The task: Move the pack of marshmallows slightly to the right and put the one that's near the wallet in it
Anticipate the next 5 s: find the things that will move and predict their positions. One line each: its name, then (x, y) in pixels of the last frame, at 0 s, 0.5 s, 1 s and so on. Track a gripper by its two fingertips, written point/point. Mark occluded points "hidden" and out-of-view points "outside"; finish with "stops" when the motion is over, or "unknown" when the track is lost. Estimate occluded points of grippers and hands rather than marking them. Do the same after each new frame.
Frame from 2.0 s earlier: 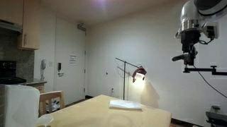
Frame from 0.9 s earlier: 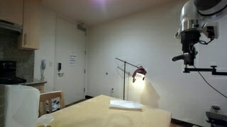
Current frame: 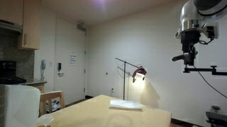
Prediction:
gripper: (190, 66)/(187, 62) (190, 66)/(187, 62) (189, 64)/(186, 61) (180, 57)/(184, 58) (171, 52)/(182, 55) (170, 56)/(184, 59) (168, 59)/(184, 63) (146, 60)/(165, 66) (126, 53)/(144, 65) (124, 57)/(143, 70) (122, 63)/(144, 77)

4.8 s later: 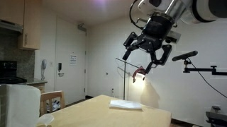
gripper: (124, 59)/(144, 72) (117, 72)/(143, 89) (103, 73)/(133, 91) (101, 73)/(131, 91) (105, 79)/(134, 94) (98, 77)/(123, 86) (88, 84)/(112, 91) (85, 95)/(110, 101) (83, 102)/(110, 108) (73, 118)/(101, 125) (61, 122)/outside

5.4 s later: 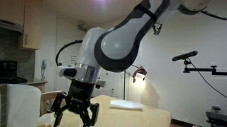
gripper: (57, 126)/outside outside outside outside outside outside outside outside outside outside outside

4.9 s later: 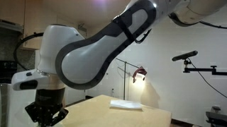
green and clear marshmallow bag: hidden (64, 125) (66, 126) hidden (77, 121) (84, 120) (91, 120) (91, 120) (87, 121) (84, 120) (84, 120)
gripper: outside outside outside outside (77, 115)/(77, 115) (88, 109)/(88, 109) (100, 112)/(100, 112) (99, 121)/(99, 121) (93, 122)/(93, 123) (89, 116)/(89, 116) (87, 116)/(88, 125)

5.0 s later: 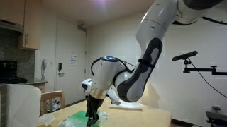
gripper: (87, 116)/(88, 125) (83, 121)/outside (71, 126)/outside outside outside outside outside outside outside outside outside

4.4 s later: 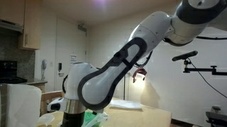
green and clear marshmallow bag: (84, 120) (84, 120) (84, 120) (84, 120) (84, 120) (84, 120) (84, 120) (84, 120) (84, 120) (80, 122) (77, 125)

